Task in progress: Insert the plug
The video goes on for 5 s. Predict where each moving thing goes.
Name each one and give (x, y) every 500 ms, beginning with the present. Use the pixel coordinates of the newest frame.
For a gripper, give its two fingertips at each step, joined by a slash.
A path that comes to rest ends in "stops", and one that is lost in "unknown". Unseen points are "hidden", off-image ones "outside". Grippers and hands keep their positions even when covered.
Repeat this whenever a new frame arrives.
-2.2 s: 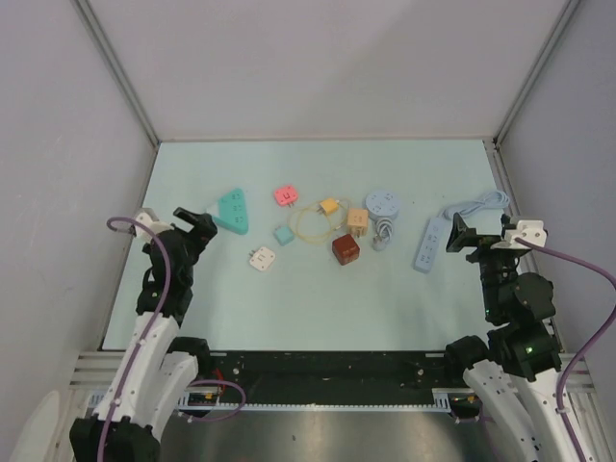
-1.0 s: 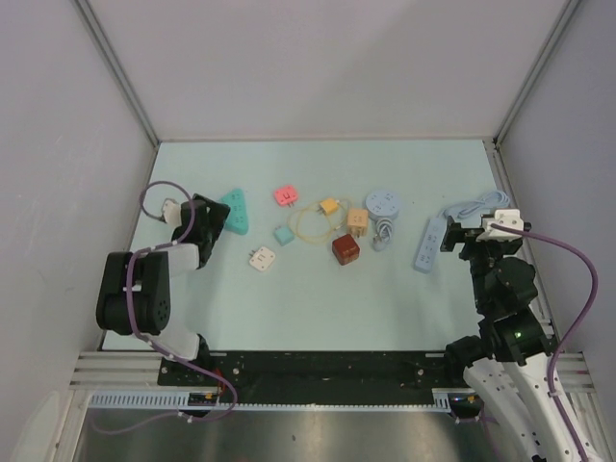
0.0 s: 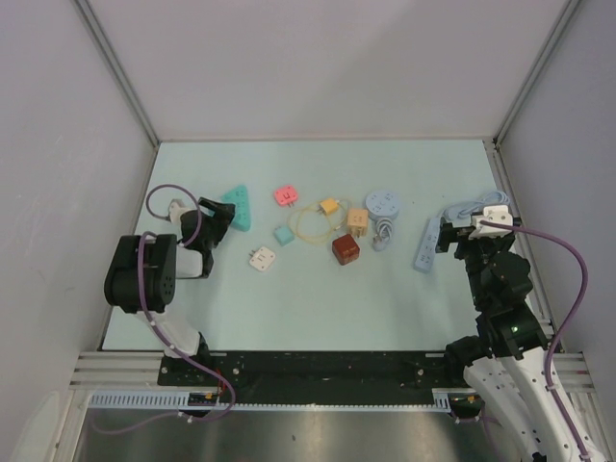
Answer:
teal triangular power strip: (233, 209) (233, 209) (236, 207) (240, 210) (232, 234) (246, 251) (292, 259) (313, 268) (315, 274) stops
white square plug adapter: (262, 258) (262, 258) (262, 258) (262, 258) (262, 258) (278, 261) (317, 268) (338, 274) (343, 277) stops
robot's left gripper: (220, 225)/(232, 205) (222, 220)/(233, 200) (226, 217)/(233, 203) (232, 215)/(235, 209) (219, 233)/(223, 228) (218, 267)/(223, 262) (263, 269)/(269, 265) (300, 267)/(306, 265) (299, 275)/(305, 273) (293, 278)/(301, 276) (279, 279)/(297, 276)
robot's right gripper: (444, 217)/(486, 214) (442, 218)/(485, 213) (442, 218)/(485, 213) (432, 222)/(473, 213) (407, 235)/(442, 218) (394, 243)/(425, 224) (389, 247)/(418, 227) (387, 248)/(416, 229) (376, 251)/(403, 238) (357, 263)/(381, 250) (355, 257)/(378, 245)

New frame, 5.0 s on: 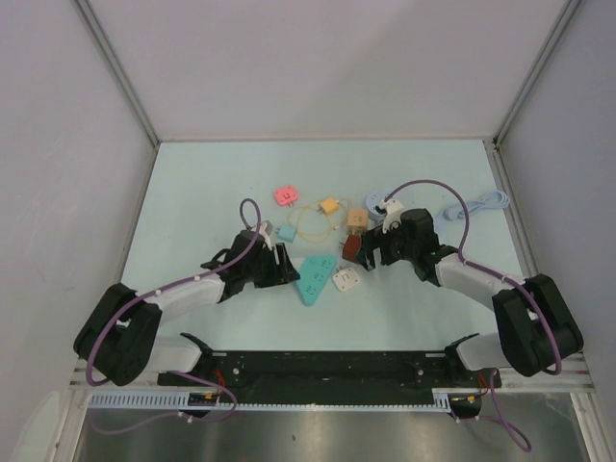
dark red cube plug: (354, 249) (354, 249) (352, 249) (351, 249) (349, 251) (347, 252) (347, 258) (347, 265) stops
robot's left gripper: (279, 279)/(298, 276) (285, 270)/(299, 269) (269, 255)/(293, 256) (250, 237)/(281, 245) (253, 237)/(283, 248) (259, 242)/(287, 257) (275, 240)/(297, 263) (317, 231)/(324, 266) (340, 254)/(337, 289) (350, 255)/(347, 286) (348, 263)/(346, 283)
robot's right gripper: (355, 257)/(379, 245) (347, 257)/(368, 245) (343, 260)/(364, 245) (346, 251)/(364, 233) (343, 259)/(357, 242) (343, 258)/(353, 244) (348, 256)/(358, 241) (349, 276)/(356, 256) (350, 283)/(356, 261) stops

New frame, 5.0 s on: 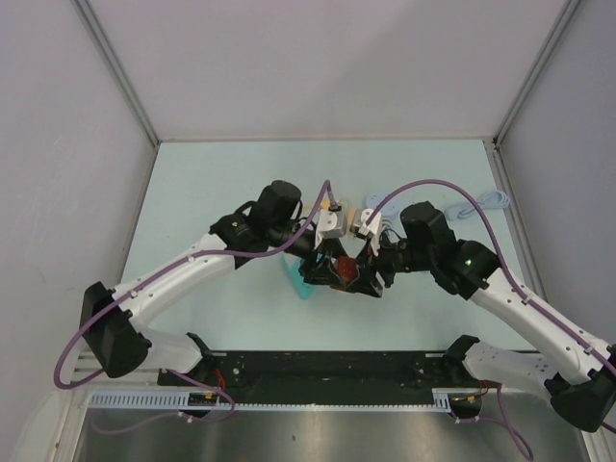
dark red cube plug: (346, 270) (328, 249) (332, 242) (335, 245) (334, 245) (333, 244) (331, 250) (329, 252) stops
robot's left gripper: (349, 264)/(346, 285) (326, 238)/(328, 257) (330, 232)/(331, 252) (334, 234)/(333, 255) (334, 235)/(333, 255) (296, 210)/(314, 236) (261, 230)/(290, 232) (266, 253)/(293, 251) (273, 259)/(297, 258) (279, 261)/(297, 260) (282, 261)/(298, 260)
robot's right gripper: (346, 286)/(352, 264) (356, 266)/(364, 236) (349, 255)/(352, 222) (337, 260)/(336, 228) (335, 254)/(335, 232) (330, 249)/(335, 231) (327, 256)/(338, 241) (325, 255)/(335, 240) stops

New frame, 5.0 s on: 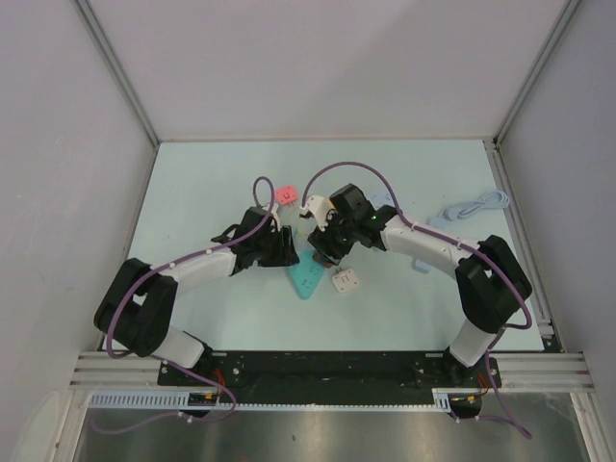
robot's right gripper: (322, 258)/(331, 242) (322, 259)/(331, 243) (316, 256)/(325, 240) (317, 259)/(328, 244) (312, 263)/(326, 249) (313, 267)/(327, 254) (315, 279)/(335, 261) (315, 270)/(335, 251) (316, 278)/(333, 261) stops

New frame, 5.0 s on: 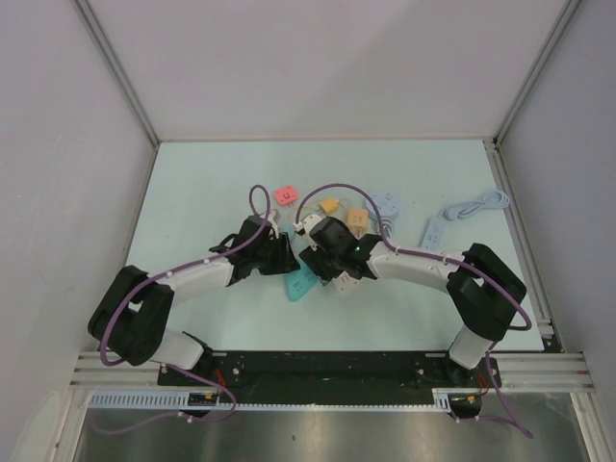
white square plug adapter: (346, 283) (347, 283) (350, 284) (353, 287) (353, 287) (354, 271) (345, 259) (336, 247) (330, 244) (329, 242) (330, 234)
robot's left gripper: (287, 269)/(300, 267) (290, 271)/(304, 269) (291, 274)/(310, 272) (262, 248)/(292, 245) (251, 241)/(282, 239) (268, 226)/(297, 231) (302, 228)/(326, 234) (311, 231)/(331, 229) (320, 236)/(331, 232) (327, 231)/(327, 231) (327, 221)/(327, 221)
robot's right gripper: (318, 275)/(332, 261) (318, 277)/(336, 259) (326, 271)/(353, 253) (342, 297)/(370, 282) (339, 291)/(360, 281) (346, 280)/(366, 271) (336, 259)/(356, 246) (329, 260)/(348, 244) (324, 256)/(341, 240) (323, 255)/(340, 239) (334, 229)/(356, 221)

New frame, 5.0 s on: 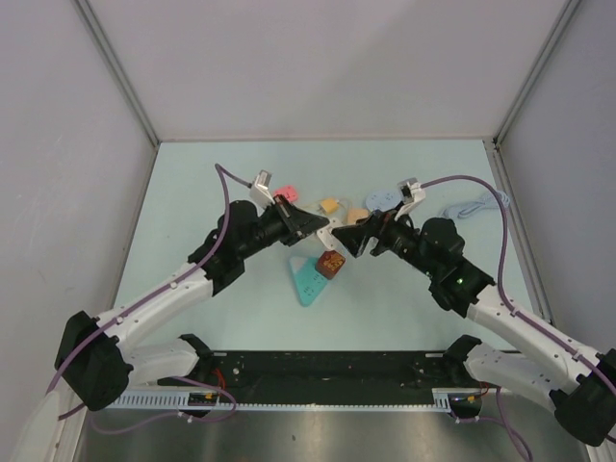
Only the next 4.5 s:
teal triangular power strip: (311, 278) (311, 278) (311, 278) (311, 278) (311, 278) (319, 275) (333, 270) stops
white square plug adapter: (330, 234) (335, 220) (339, 215) (351, 221) (368, 231) (379, 241) (390, 243) (378, 252) (354, 262) (348, 272)
dark red cube plug: (330, 263) (330, 263) (330, 263) (330, 263) (330, 263) (333, 256) (338, 246) stops
robot's left gripper: (327, 221)/(327, 221) (329, 207)/(329, 207) (334, 205)/(334, 205) (326, 211)/(335, 201) (293, 246)/(319, 249) (293, 296)/(317, 306) (336, 294)/(358, 306) (320, 265)/(344, 275) (269, 250)/(295, 249) (278, 257)/(303, 256)
robot's right gripper: (334, 229)/(356, 221) (343, 217)/(354, 222) (341, 211)/(343, 214) (345, 210)/(346, 211) (370, 224)/(372, 225) (381, 237)/(384, 238) (392, 239)/(395, 240) (380, 245)/(383, 245) (349, 256)/(353, 255) (345, 265)/(349, 264)

